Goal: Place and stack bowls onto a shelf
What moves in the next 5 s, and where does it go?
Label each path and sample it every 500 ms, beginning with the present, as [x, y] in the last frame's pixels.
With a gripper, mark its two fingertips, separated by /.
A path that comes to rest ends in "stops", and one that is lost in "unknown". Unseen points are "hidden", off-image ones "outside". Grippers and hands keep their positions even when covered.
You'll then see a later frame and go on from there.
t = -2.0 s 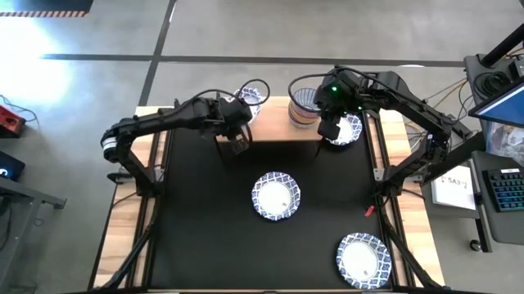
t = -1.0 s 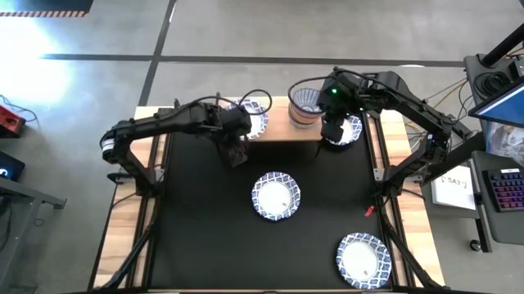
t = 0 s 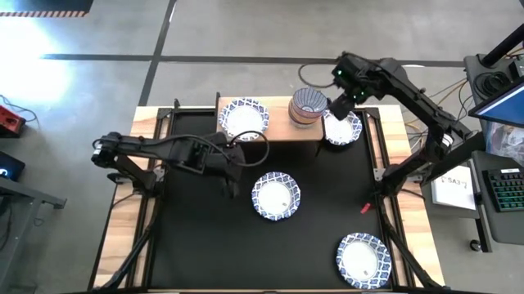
robot's left gripper: [236, 160]/[239, 170] [218, 150]/[222, 158] [204, 144]/[209, 152] [197, 145]/[202, 153] stops
robot's right gripper: [344, 103]/[350, 97] [358, 93]/[364, 90] [359, 103]/[365, 100] [357, 101]/[363, 98] [340, 101]/[346, 99] [342, 120]/[347, 118] [340, 111]/[345, 110] [339, 108]/[344, 106] [342, 112]/[347, 109] stops

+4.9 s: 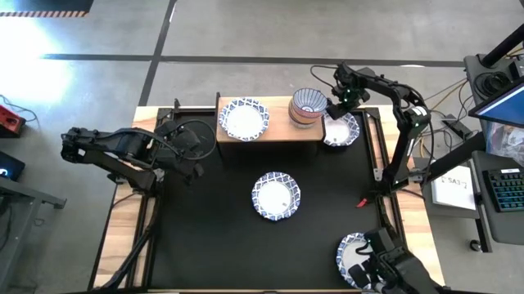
blue-patterned white bowl: [339, 128] [332, 126] [337, 122] [332, 94] [326, 67] [320, 40] [286, 50] [260, 62] [250, 65] [250, 60] [248, 66]
robot's left gripper: [196, 143]/[202, 151] [196, 143]/[202, 151] [196, 143]/[202, 151] [196, 143]/[202, 151] [196, 143]/[202, 151] [200, 140]/[205, 147] [207, 110]/[215, 117] [216, 99]/[225, 106] [222, 78]/[232, 85] [219, 73]/[229, 79] [216, 71]/[227, 76]
robot's right gripper: [341, 114]/[346, 111] [342, 113]/[343, 113] [348, 109]/[348, 109] [358, 83]/[358, 83] [364, 55]/[364, 55] [345, 35]/[345, 35] [310, 37]/[310, 37] [282, 38]/[282, 38] [270, 44]/[270, 44] [273, 39]/[273, 39] [268, 45]/[268, 45]

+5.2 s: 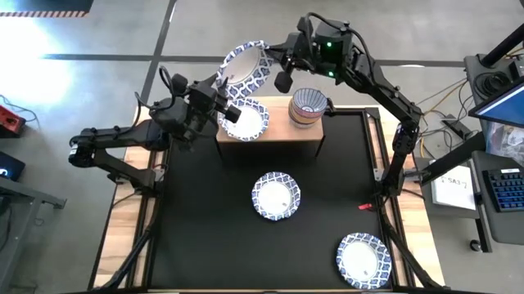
blue-patterned white bowl: [244, 119] [244, 119] [244, 119] [244, 119] [244, 119] [248, 121] [252, 124] [255, 126] [255, 125] [253, 120] [251, 116]
blue-patterned white bowl: [246, 71] [250, 80] [252, 93] [254, 103] [246, 106] [245, 109] [247, 112] [249, 115] [250, 117] [250, 112] [250, 108]
robot's left gripper: [218, 72]/[225, 76] [225, 77]/[225, 78] [229, 96]/[229, 96] [230, 97]/[230, 97] [227, 105]/[227, 105] [226, 107]/[226, 107] [222, 102]/[224, 103] [226, 107]/[231, 109] [230, 108]/[230, 108] stops
robot's right gripper: [268, 47]/[268, 47] [270, 60]/[271, 56] [275, 70]/[282, 56] [285, 84]/[291, 71] [294, 85]/[302, 72] [300, 96]/[308, 84] stops

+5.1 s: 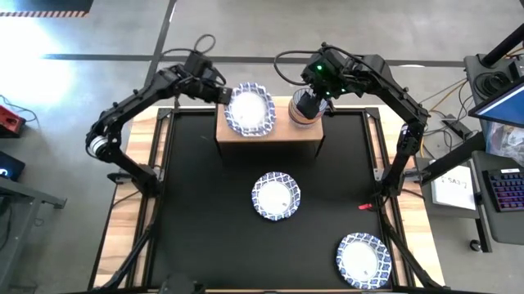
robot's left gripper: [228, 100]/[228, 100] [230, 88]/[230, 88] [236, 100]/[236, 100] [230, 100]/[231, 101] [224, 94]/[231, 97] [238, 121]/[243, 128] [245, 154]/[248, 163] [245, 188]/[246, 198] [252, 206]/[249, 215] [262, 211]/[258, 220] [266, 202]/[264, 209]
robot's right gripper: [302, 98]/[310, 87] [302, 98]/[310, 87] [302, 98]/[310, 87] [302, 98]/[310, 87] [302, 99]/[310, 87] [300, 117]/[306, 104] [295, 170]/[297, 154] [310, 206]/[313, 191] [318, 214]/[325, 201] stops

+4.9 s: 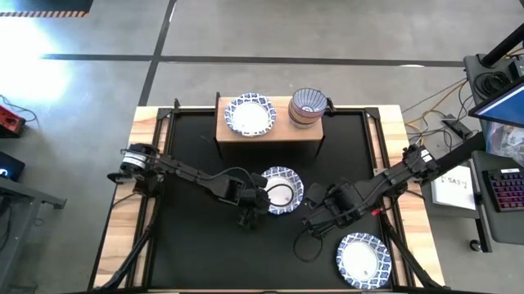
blue-patterned white bowl: [279, 190] [278, 189] [267, 161] [257, 134] [247, 106] [249, 112] stops
robot's left gripper: [266, 202]/[264, 210] [265, 205]/[265, 206] [264, 203]/[264, 203] [250, 165]/[250, 165] [241, 127]/[241, 127] [241, 124]/[242, 128] [238, 111]/[241, 122] [234, 121]/[238, 131] [234, 136]/[236, 148] [226, 138]/[226, 151] [225, 138]/[225, 151]
robot's right gripper: [317, 215]/[325, 203] [315, 215]/[323, 203] [316, 215]/[323, 204] [316, 216]/[323, 204] [316, 216]/[324, 205] [316, 217]/[324, 206] [320, 223]/[329, 213] [323, 230]/[334, 221] [324, 252]/[336, 246] [328, 262]/[340, 260] [334, 256]/[347, 254]

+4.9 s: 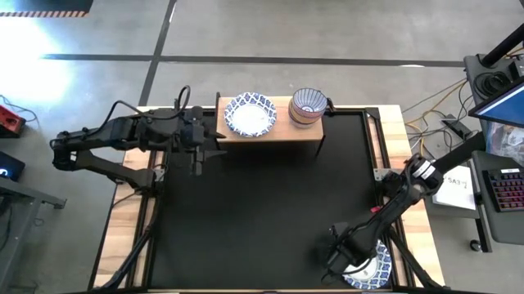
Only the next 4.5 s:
blue-patterned white bowl: [363, 261] [363, 261] [340, 259] [293, 244] [264, 223] [261, 214] [258, 205] [254, 201] [254, 183] [250, 128]
robot's left gripper: [225, 138]/[225, 150] [226, 138]/[226, 151] [227, 151]/[225, 163] [225, 192]/[216, 201] [237, 195]/[227, 205] [243, 198]/[233, 208] [246, 198]/[243, 201] [242, 204]/[242, 204] [241, 199]/[241, 199] [247, 140]/[247, 140]
robot's right gripper: [333, 257]/[346, 255] [338, 258]/[345, 255] [328, 267]/[328, 267] [289, 261]/[289, 261] [267, 237]/[267, 237] [261, 221]/[261, 221] [261, 219]/[261, 219] [260, 222]/[259, 214] [273, 198]/[274, 181] [290, 175]/[295, 161]

